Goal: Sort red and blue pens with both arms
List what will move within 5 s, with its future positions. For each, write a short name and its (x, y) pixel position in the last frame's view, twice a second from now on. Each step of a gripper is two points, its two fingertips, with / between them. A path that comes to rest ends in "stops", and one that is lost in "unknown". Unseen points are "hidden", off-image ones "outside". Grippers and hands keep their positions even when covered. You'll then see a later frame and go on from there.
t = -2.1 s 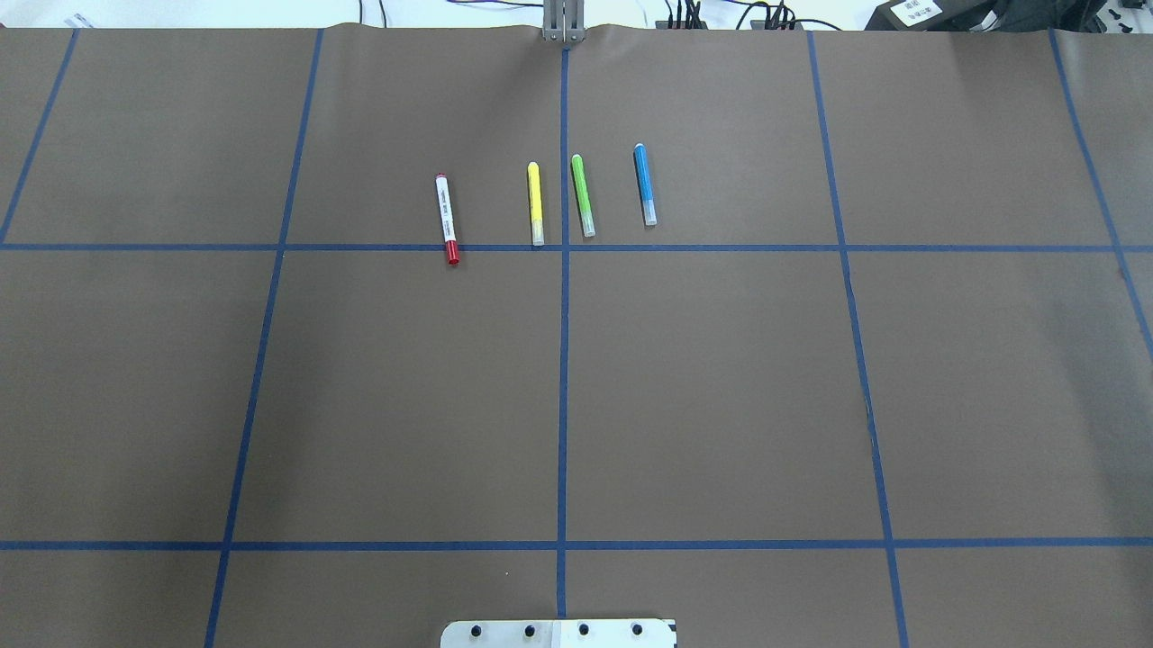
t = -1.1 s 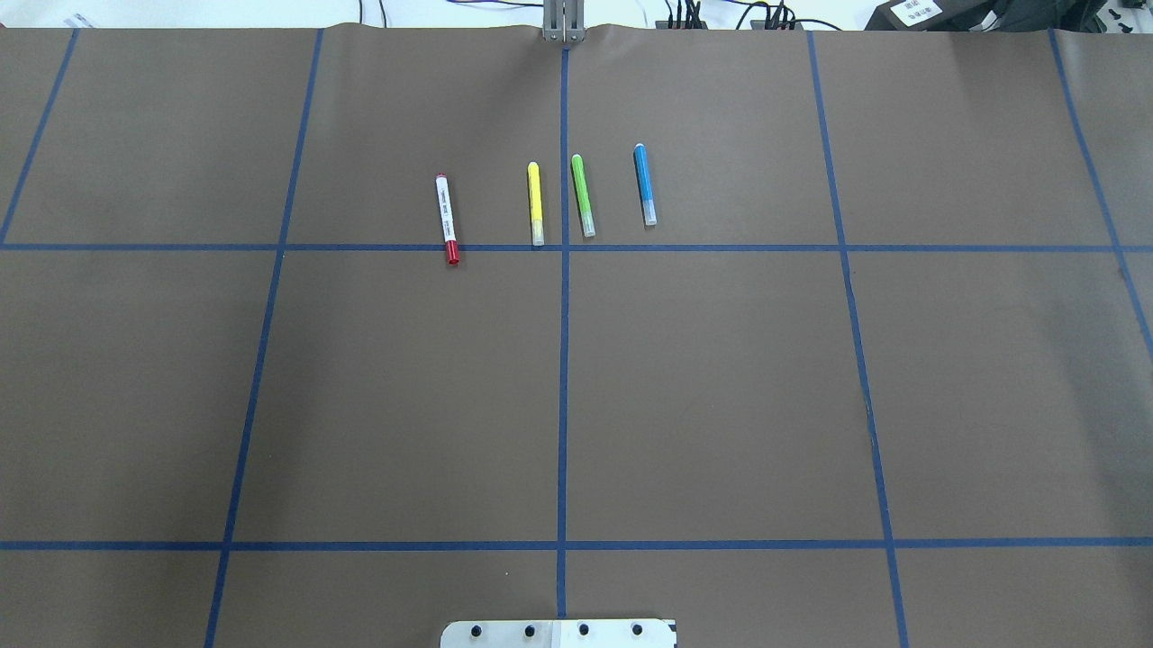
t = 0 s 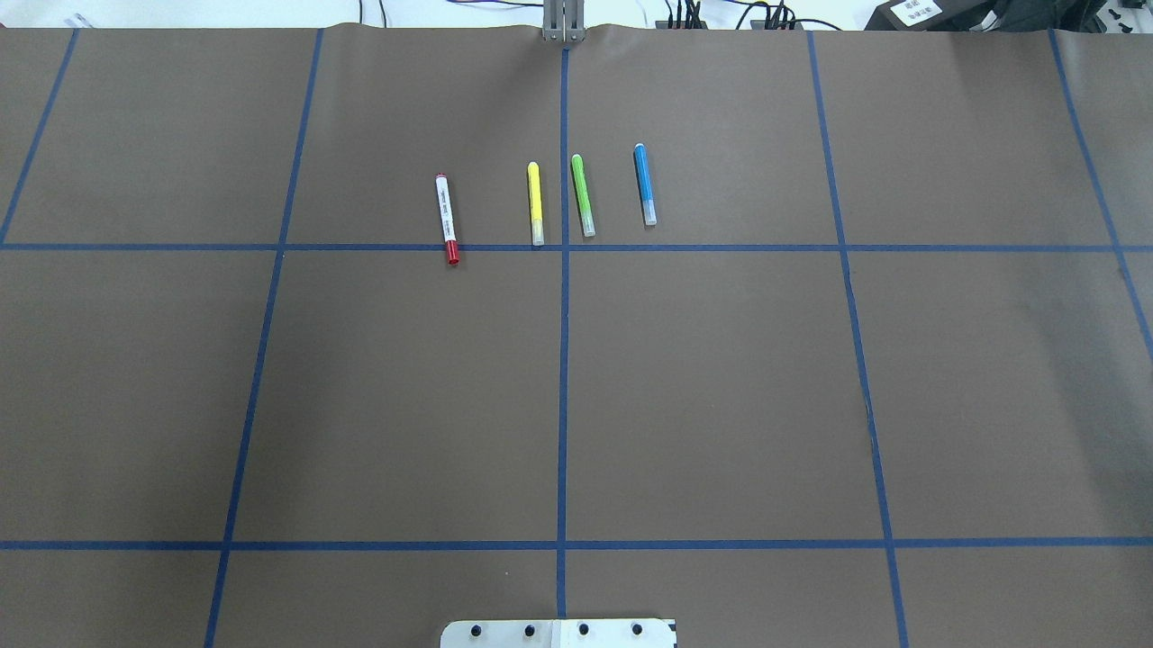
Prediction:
white marker with red cap: (447, 220) (447, 220) (447, 220) (447, 220) (447, 220) (447, 220) (447, 220) (447, 220) (448, 219) (448, 214) (439, 190)
robot's left gripper: outside outside outside (121, 82)/(194, 110) (290, 136)/(360, 148) (406, 199)/(469, 194) (432, 225)/(492, 216) (432, 232)/(480, 224) (440, 239)/(476, 234) (453, 236)/(463, 235) (447, 215)/(458, 213)
robot's right gripper: outside (1147, 226)/outside (1040, 206)/(1107, 189) (904, 201)/(970, 191) (847, 193)/(910, 182) (832, 196)/(896, 184) stops

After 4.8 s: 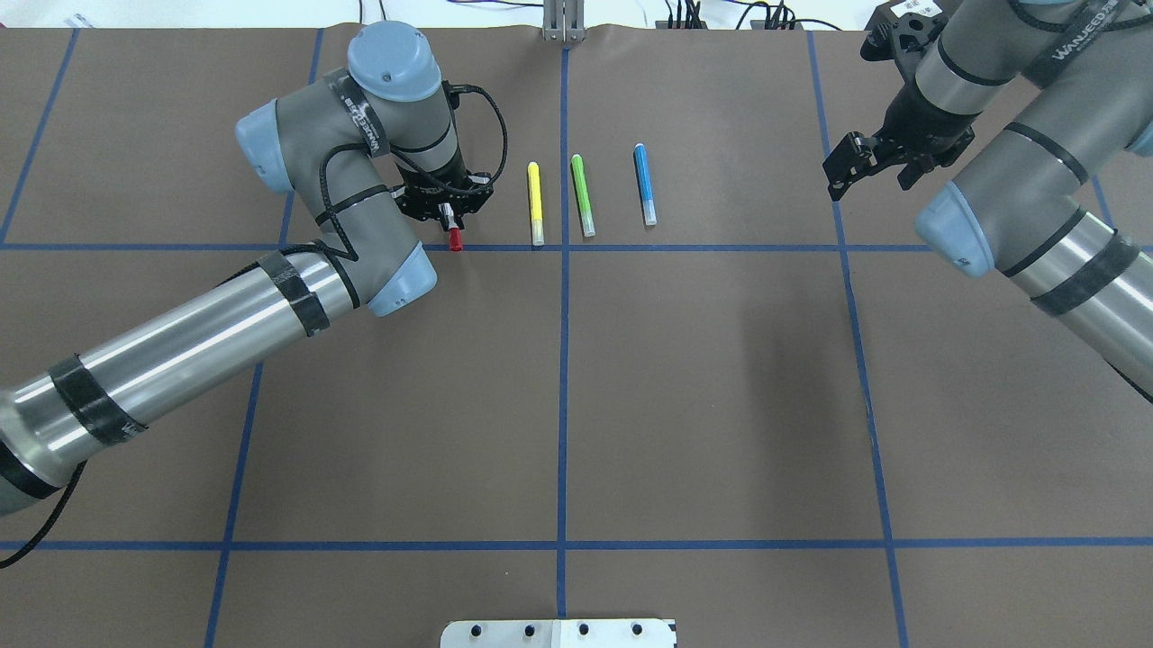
white marker with red cap: (445, 205) (428, 169) (389, 140) (277, 139) (229, 136) (220, 135) (220, 135) (220, 135) (220, 135) (220, 135) hidden
blue pen: (645, 185) (645, 185) (645, 185) (645, 185) (645, 185) (645, 185) (645, 185) (645, 185) (645, 185) (654, 185) (696, 170)
robot's left gripper: (451, 228)/(462, 226) (438, 190)/(449, 187) (370, 156)/(382, 154) (269, 166)/(282, 165) (234, 160)/(247, 159) (230, 157)/(243, 155) stops
robot's right gripper: (833, 197)/(897, 187) (808, 178)/(872, 169) (737, 141)/(801, 133) (664, 146)/(726, 143) (633, 178)/(693, 176) (625, 204)/(680, 201) (629, 211)/(681, 208) (635, 212)/(680, 209) (639, 213)/(677, 211) (647, 213)/(667, 212) (645, 199)/(655, 198)

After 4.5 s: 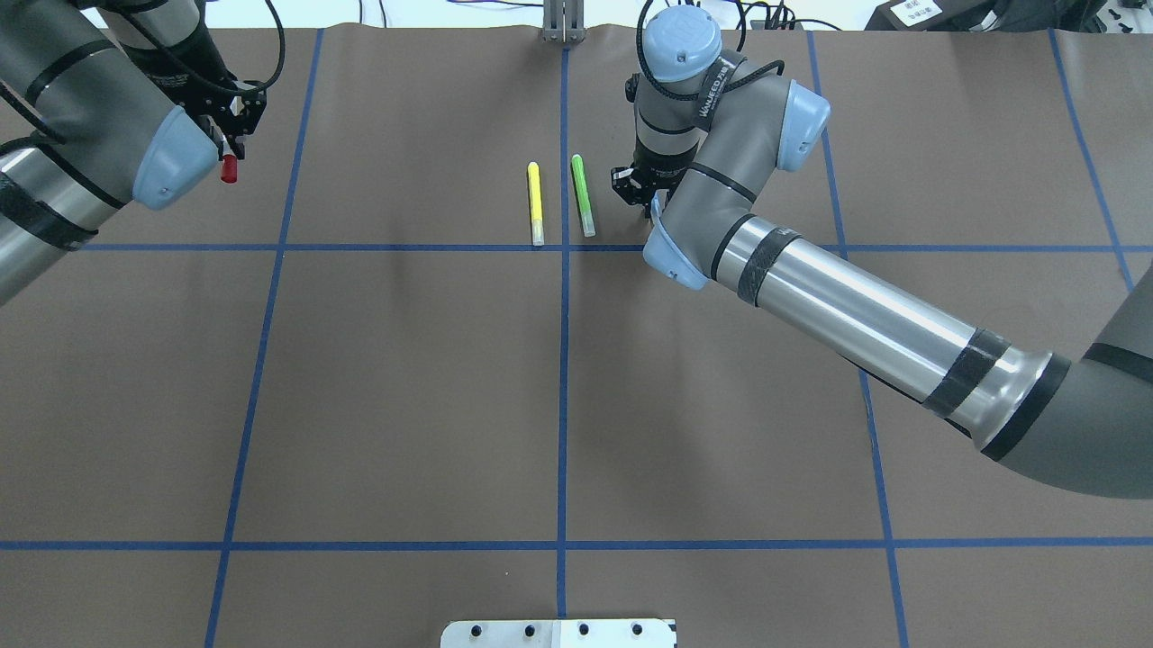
blue pen: (654, 185) (697, 169) (741, 153) (812, 139) (960, 132) (1109, 126) hidden hidden hidden hidden hidden
robot's left gripper: (229, 156)/(242, 155) (225, 153)/(239, 152) (131, 138)/(145, 138) outside outside outside outside outside outside outside outside
robot's right gripper: (647, 213)/(667, 212) (644, 198)/(655, 197) (675, 171)/(686, 171) (797, 173)/(809, 171) (941, 172)/(953, 166) (1121, 164)/(1134, 157) outside outside outside outside outside

